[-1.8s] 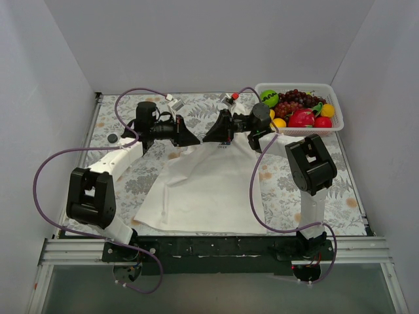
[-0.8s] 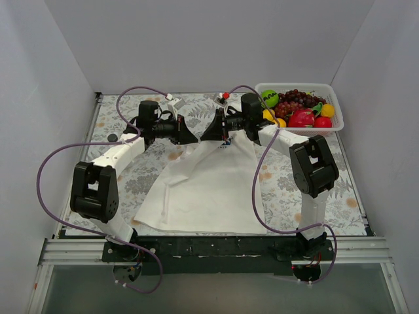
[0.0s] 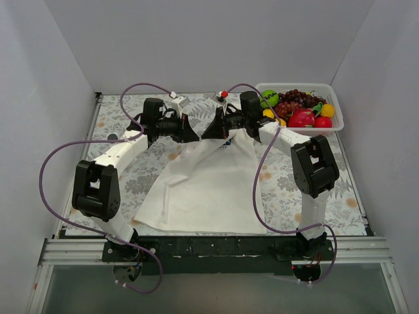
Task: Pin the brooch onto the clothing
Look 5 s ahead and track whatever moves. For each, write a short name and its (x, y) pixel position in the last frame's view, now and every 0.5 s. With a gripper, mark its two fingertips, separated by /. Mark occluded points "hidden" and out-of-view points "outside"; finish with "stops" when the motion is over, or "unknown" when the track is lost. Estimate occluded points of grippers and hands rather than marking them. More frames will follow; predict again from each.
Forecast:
robot's left gripper: (200, 138)/(200, 139) (201, 138)/(202, 138) (201, 139)/(202, 140) (200, 138)/(200, 139) (199, 138)/(200, 138) (194, 133)/(195, 133) (182, 119)/(182, 118) (167, 118)/(175, 114) (159, 113)/(175, 104) (151, 146)/(169, 135) (140, 180)/(160, 167)
robot's right gripper: (201, 137)/(201, 137) (202, 135)/(202, 135) (203, 137)/(203, 137) (204, 136)/(204, 135) (204, 136)/(206, 133) (206, 132)/(211, 123) (211, 135)/(219, 127) (222, 145)/(235, 140) (229, 148)/(244, 144) (242, 169)/(259, 166) (252, 201)/(269, 201)

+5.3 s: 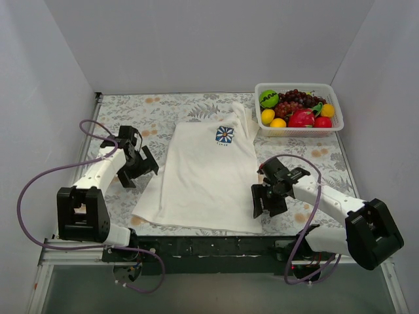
white T-shirt with daisy print: (207, 176) (207, 176) (206, 173) (207, 168) (208, 167) (208, 167) (208, 167) (212, 156) (208, 128) (209, 109) (208, 123)
robot's left gripper: (135, 187)/(156, 174) (131, 189)/(152, 177) (133, 197)/(153, 184) (140, 203)/(158, 193) (150, 214)/(162, 208) (149, 223)/(160, 218) (157, 221)/(159, 221) (163, 178)/(164, 177) (166, 95)/(167, 95) (143, 48)/(144, 47) (127, 31)/(128, 31)
robot's right gripper: (254, 216)/(269, 215) (256, 230)/(259, 230) (258, 218)/(258, 218) (270, 193)/(270, 193) (271, 192)/(271, 192) (270, 191)/(270, 191) (269, 191)/(269, 191) (264, 178)/(264, 178) (259, 96)/(259, 96) (277, 60)/(277, 60) (310, 48)/(310, 48)

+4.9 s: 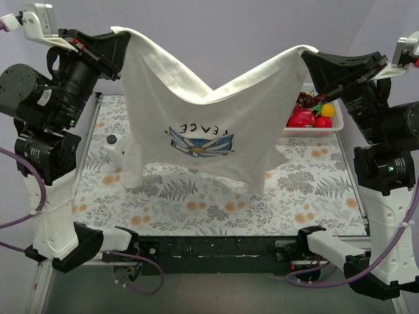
white T-shirt with daisy print: (207, 121) (211, 133) (202, 105) (200, 76) (198, 114) (197, 124) (193, 106) (190, 75) (192, 110) (195, 129) (194, 117)
robot's left gripper: (125, 30)/(127, 30) (142, 36)/(143, 36) (131, 30)/(132, 29) (108, 22)/(110, 21) (105, 27)/(106, 27) (122, 35)/(123, 35) (123, 33)/(124, 32) (100, 19)/(101, 19) (88, 21)/(89, 20) (102, 30)/(103, 30) (125, 36)/(126, 35)
robot's right gripper: (306, 50)/(306, 50) (292, 40)/(292, 40) (265, 28)/(265, 28) (280, 35)/(280, 35) (290, 39)/(290, 39) (273, 42)/(273, 42) (248, 22)/(248, 22) (285, 27)/(285, 27) (306, 39)/(306, 39) (297, 43)/(297, 43) (257, 33)/(257, 33)

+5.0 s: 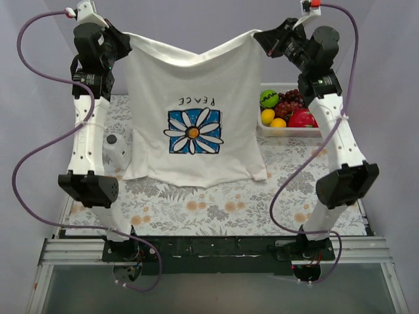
white T-shirt with daisy print: (194, 116) (185, 55) (191, 99) (194, 122) (197, 143) (197, 154) (197, 161) (197, 166) stops
small round brooch: hidden hidden hidden hidden (166, 118) (170, 124) (171, 129) (171, 132) stops
robot's left gripper: (125, 36)/(126, 35) (92, 3)/(93, 3) (116, 82)/(117, 82) (139, 149)/(140, 148) (140, 175)/(141, 174) (138, 196)/(139, 196) (133, 207)/(134, 207) (131, 211)/(132, 209) (118, 208)/(136, 187) (122, 170)/(140, 152) (153, 107)/(174, 97)
robot's right gripper: (256, 33)/(256, 33) outside (262, 84)/(262, 84) (264, 158)/(264, 158) (261, 193)/(261, 193) (260, 215)/(260, 215) (261, 225)/(261, 225) (261, 231)/(261, 231) (252, 226)/(267, 224) (232, 187)/(248, 183) (224, 171)/(238, 169)

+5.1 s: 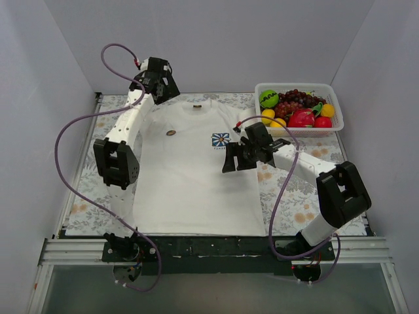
robot's left gripper: (152, 105)/(172, 95) (145, 117)/(161, 111) (142, 121)/(153, 117) (143, 122)/(144, 121) (131, 121)/(132, 121) (122, 127)/(129, 126) (133, 117)/(138, 115) (156, 126)/(157, 125) (161, 135)/(161, 134) (155, 136)/(156, 136) (151, 137)/(152, 137)
robot's right gripper: (223, 171)/(236, 169) (223, 179)/(236, 178) (222, 182)/(234, 181) (222, 183)/(234, 182) (222, 183)/(234, 182) (222, 183)/(234, 182) (223, 182)/(235, 181) (223, 133)/(236, 133) (233, 129)/(233, 129) (236, 125)/(236, 125) (239, 126)/(239, 126)

